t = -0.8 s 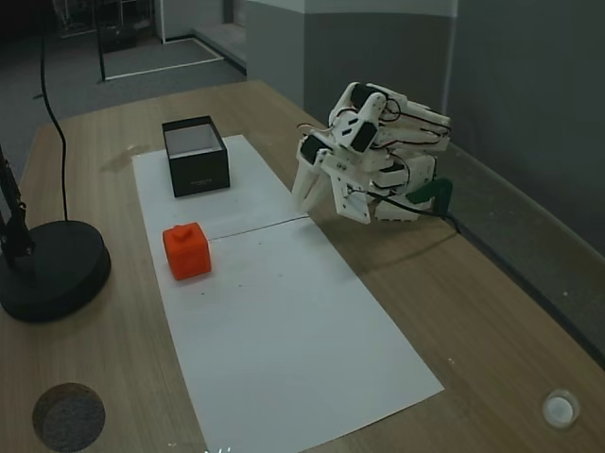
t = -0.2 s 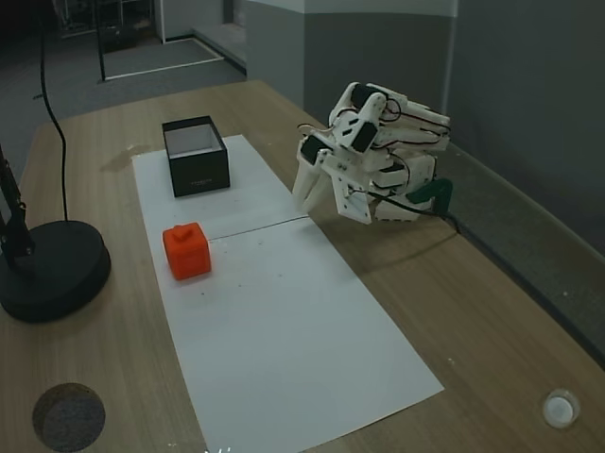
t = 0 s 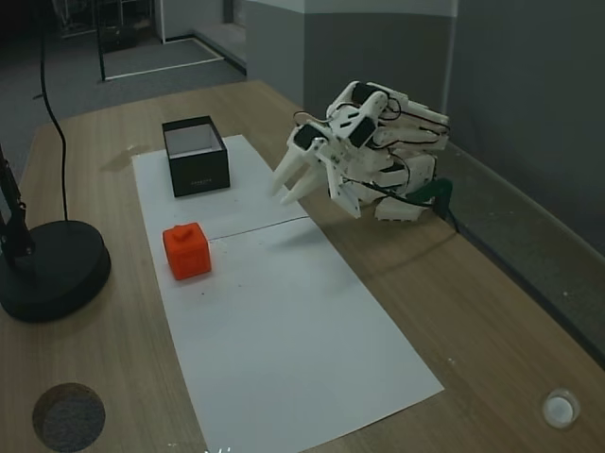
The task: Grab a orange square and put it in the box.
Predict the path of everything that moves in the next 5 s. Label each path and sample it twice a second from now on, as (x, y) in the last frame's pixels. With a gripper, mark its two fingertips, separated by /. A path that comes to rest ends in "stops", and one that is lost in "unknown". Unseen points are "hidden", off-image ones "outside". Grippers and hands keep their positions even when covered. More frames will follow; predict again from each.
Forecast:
orange cube: (186, 251) (186, 251) (186, 251) (186, 251) (187, 247) (191, 236) (164, 112) (175, 74) (183, 115) (185, 133) (187, 145)
white robot gripper: (270, 193)/(283, 204) (236, 159)/(269, 185) (197, 170)/(251, 192) (169, 215)/(229, 220) (160, 232)/(216, 232) (169, 238)/(213, 236) (147, 110)/(179, 119) (159, 69)/(187, 81) (168, 111)/(197, 117) (169, 102)/(197, 109) (169, 77)/(195, 87)

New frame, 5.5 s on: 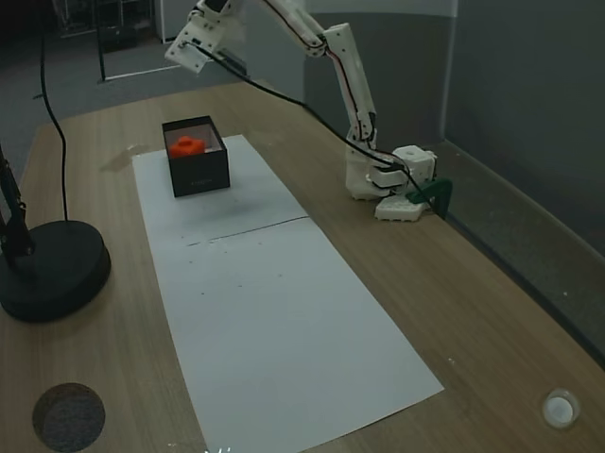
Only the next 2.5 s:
white robot gripper: (170, 52)/(193, 65) (213, 84)/(227, 94) (255, 116)/(262, 123) (257, 125)/(262, 130) (265, 131)/(269, 137) (266, 153)/(271, 158)

